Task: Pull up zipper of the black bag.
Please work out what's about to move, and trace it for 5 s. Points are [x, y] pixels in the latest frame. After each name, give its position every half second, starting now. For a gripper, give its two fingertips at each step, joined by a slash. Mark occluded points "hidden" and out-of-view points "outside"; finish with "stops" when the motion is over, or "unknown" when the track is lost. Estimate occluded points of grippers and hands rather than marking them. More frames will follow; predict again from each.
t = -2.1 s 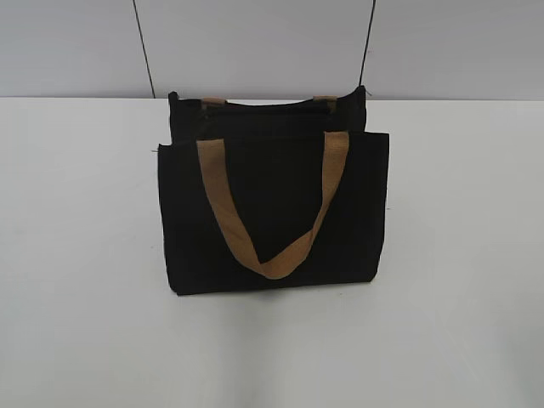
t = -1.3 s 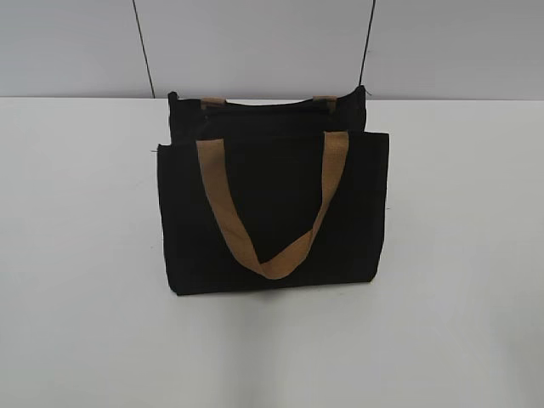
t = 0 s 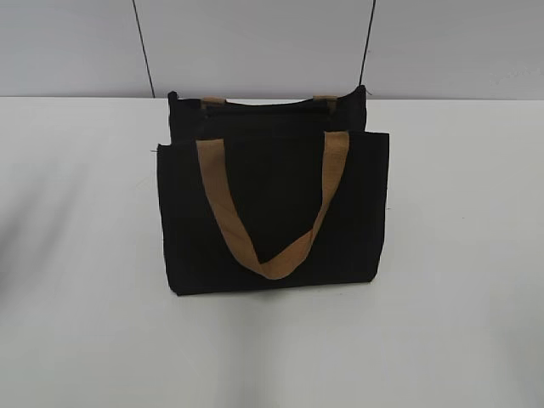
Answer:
metal zipper pull with ring: hidden hidden hidden hidden hidden [156, 126] [158, 116] [163, 111] [163, 113] stops
robot's left gripper: outside [128, 172]/[144, 189] [182, 196]/[190, 214] [196, 190]/[201, 197] [191, 180]/[192, 181] [134, 96]/[135, 97] [120, 58]/[122, 60] [123, 56]/[124, 57] [131, 54]/[132, 55] stops
robot's right gripper: outside outside outside outside outside outside outside outside [306, 111]/[351, 96] [144, 114]/[181, 108] [129, 126]/[165, 124]

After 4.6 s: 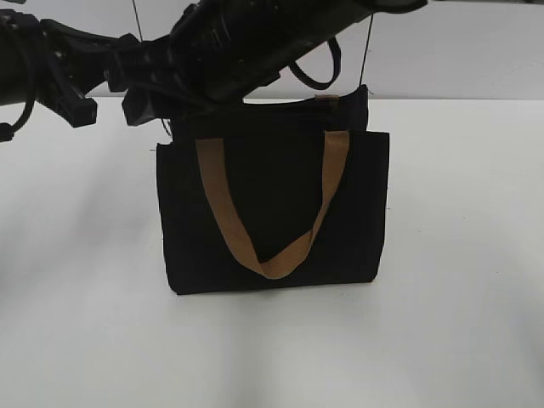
metal zipper pull with ring: [165, 116] [165, 116] [165, 116] [166, 116] hidden hidden hidden [207, 103] [220, 106] [216, 99] [238, 100]
robot's left gripper: [132, 52]/[133, 54] [133, 50]/[135, 51] [134, 49]/[135, 50] [136, 47]/[137, 48] [137, 45]/[138, 46] [135, 78]/[137, 79] [144, 145]/[145, 145] [121, 136]/[122, 136] [104, 131]/[105, 131] [106, 132]/[107, 132] [101, 130]/[102, 130]
robot's right gripper: [121, 116]/[158, 112] [138, 123]/[173, 122] [159, 136]/[193, 133] [144, 121]/[176, 123] [151, 123]/[174, 124] [164, 138]/[170, 137] [134, 140]/[140, 139] [216, 138]/[221, 139] [237, 122]/[237, 122] [225, 99]/[225, 99] [266, 116]/[266, 116]

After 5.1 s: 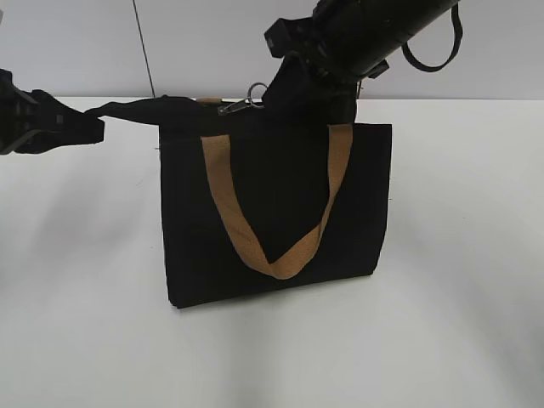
metal zipper pull with ring: [245, 100] [295, 96] [340, 98] [334, 106] [328, 115] [324, 122] stops
robot's left gripper: [101, 130]/[102, 130] [100, 130]/[101, 130] [103, 131]/[104, 131] [91, 127]/[93, 127] [63, 125]/[102, 124] [67, 113]/[105, 106] [95, 75]/[145, 83] [20, 138]/[73, 153] outside outside outside
robot's right gripper: [267, 108]/[267, 108] [319, 101]/[319, 101] [375, 102]/[375, 102] [406, 106]/[406, 106] [355, 119]/[392, 105] [385, 102]/[431, 82] [456, 127]/[505, 99] outside outside stops

